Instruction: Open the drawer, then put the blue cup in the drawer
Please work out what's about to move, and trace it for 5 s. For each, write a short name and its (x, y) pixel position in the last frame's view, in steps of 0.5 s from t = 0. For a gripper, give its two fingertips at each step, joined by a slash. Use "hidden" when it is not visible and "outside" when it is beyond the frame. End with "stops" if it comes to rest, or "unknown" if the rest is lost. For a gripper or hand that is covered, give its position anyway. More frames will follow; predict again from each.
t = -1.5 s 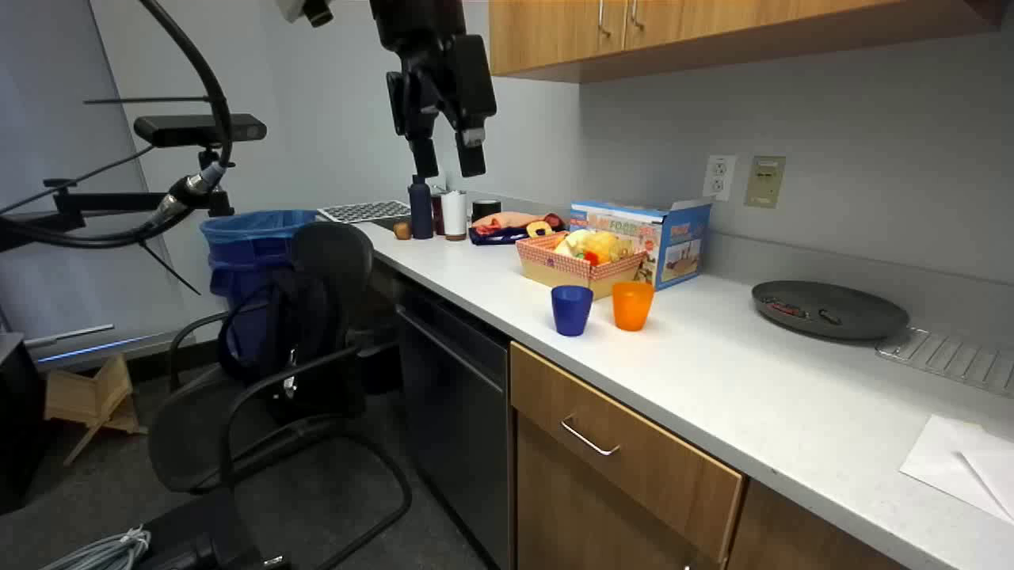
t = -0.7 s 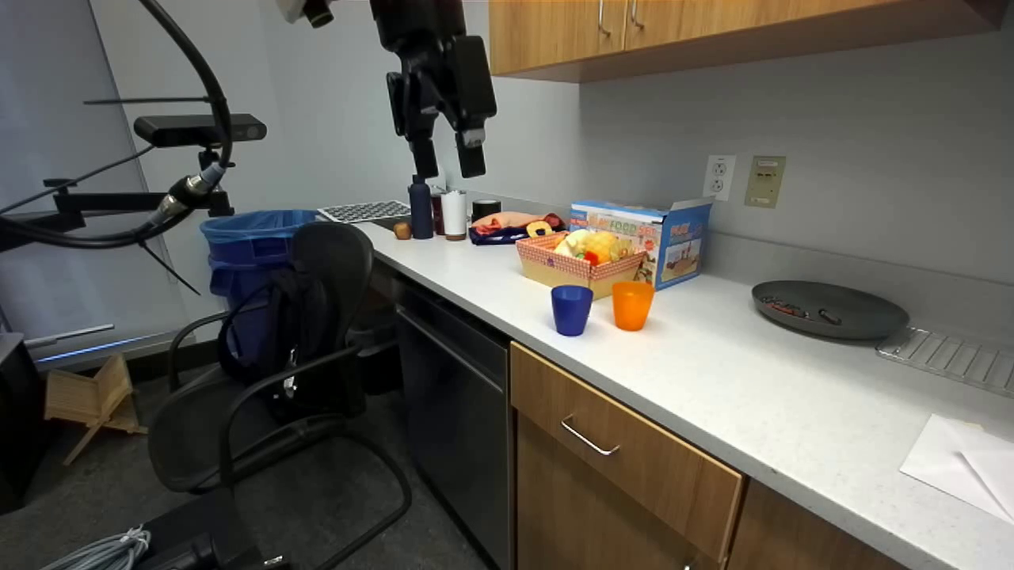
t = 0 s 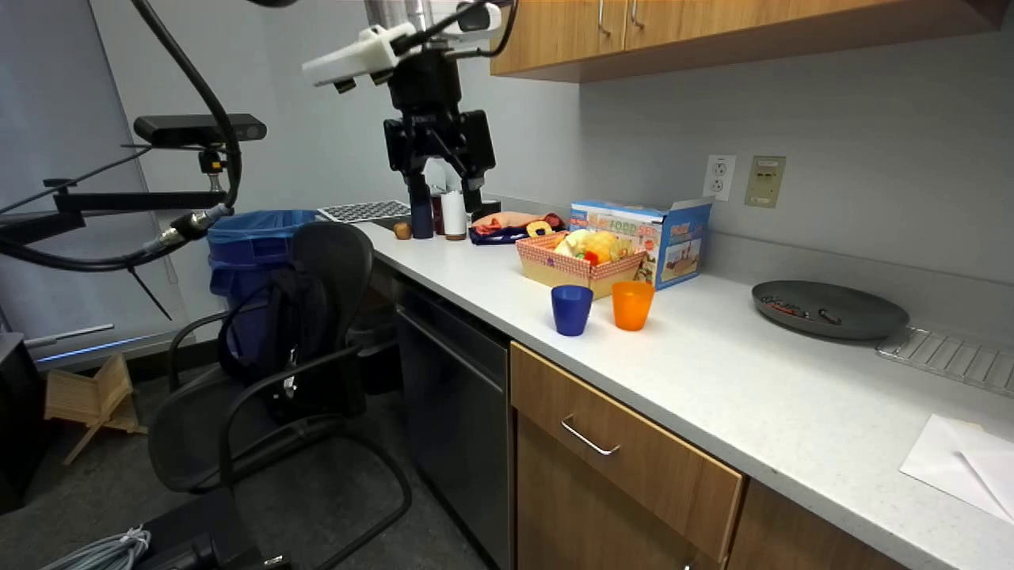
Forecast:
gripper: (472, 211)/(424, 206) (469, 261)/(419, 255) (507, 326)/(454, 318) (507, 330)/(455, 322) (518, 355)/(463, 352) (551, 402)/(496, 413) (588, 438)/(535, 452) (593, 433)/(545, 449) (593, 442)/(546, 458) (592, 443)/(544, 457) (576, 451)/(525, 460)

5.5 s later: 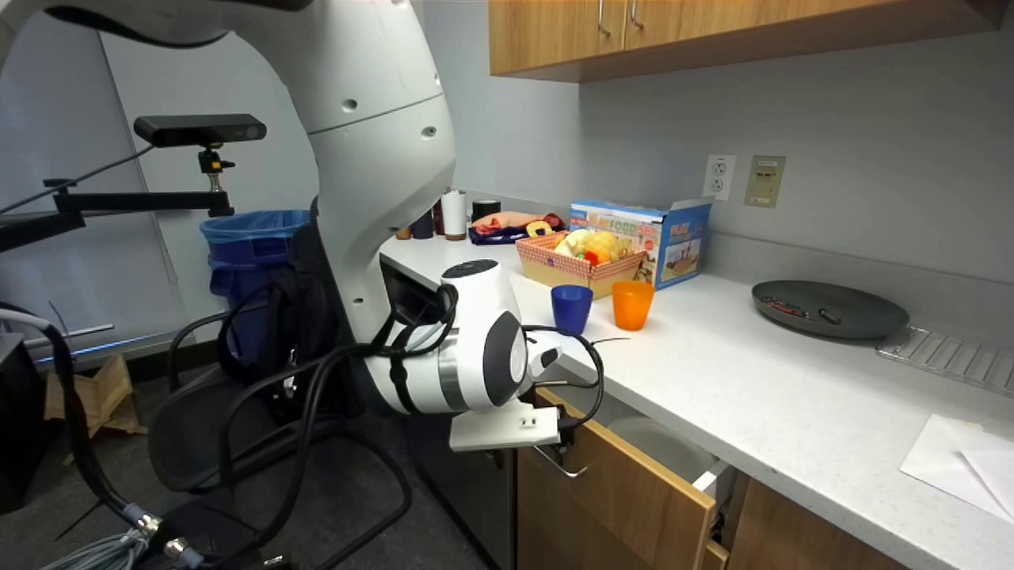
wooden drawer with metal handle: (605, 454) (595, 457) (596, 458) (596, 458) (596, 458) (596, 458) (596, 458) (593, 459) (577, 465) (553, 471) (539, 475)
gripper: (556, 461)/(504, 464) (533, 474)/(479, 471) (573, 399)/(515, 419) (574, 350)/(515, 369) (542, 362)/(488, 359) (561, 350)/(513, 337) (586, 396)/(539, 379) (567, 421)/(522, 400) (537, 444)/(492, 419) (498, 476)/(453, 443) (464, 501)/(423, 458)

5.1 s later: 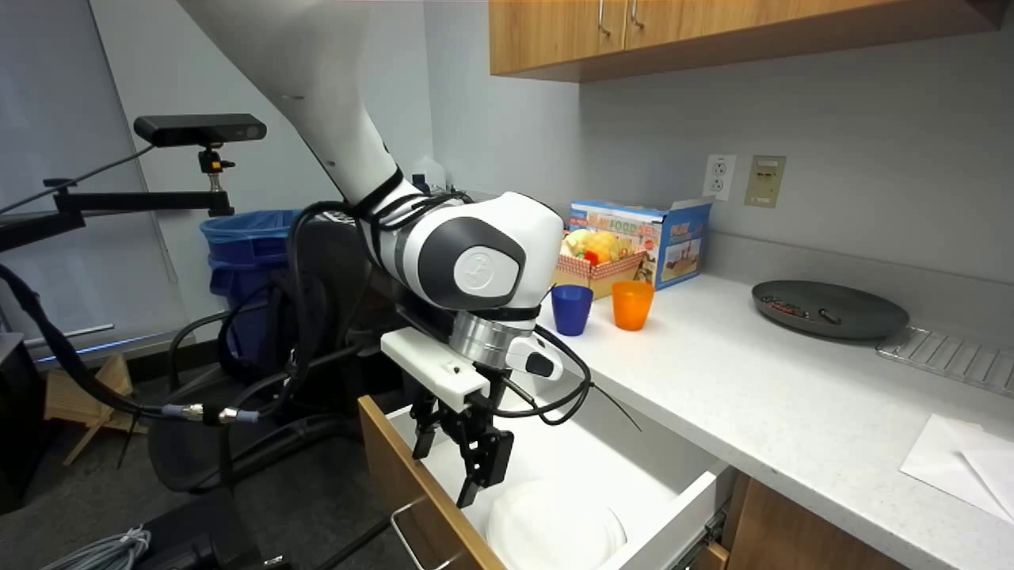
blue cup: (572, 309) (572, 309) (572, 309) (572, 309) (572, 309) (572, 309) (572, 309) (572, 309) (574, 309) (574, 310) (551, 323)
gripper: (461, 502)/(421, 458) (490, 443)/(443, 409) (540, 344)/(489, 322) (569, 288)/(516, 274) (569, 283)/(519, 269) (579, 281)/(531, 268) (595, 285)/(549, 277) (615, 301)/(569, 296) (616, 321)/(585, 317) (600, 322)/(594, 322) (575, 331)/(571, 331)

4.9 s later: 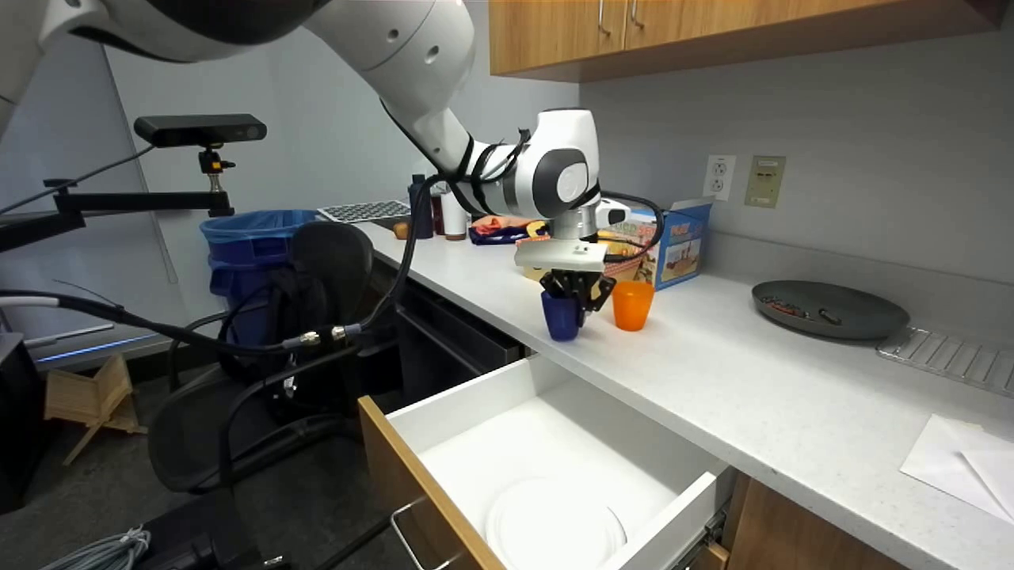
blue cup: (561, 314) (525, 350) (500, 384) (491, 409) (488, 423) stops
gripper: (583, 326)/(579, 325) (551, 353)/(547, 352) (517, 406)/(513, 404) (509, 425)/(505, 423) (506, 438)/(502, 436) (525, 442)/(501, 430) (541, 431)/(500, 411) (540, 401)/(497, 383) (541, 370)/(497, 352) (537, 364)/(491, 346) (537, 364)/(491, 346)

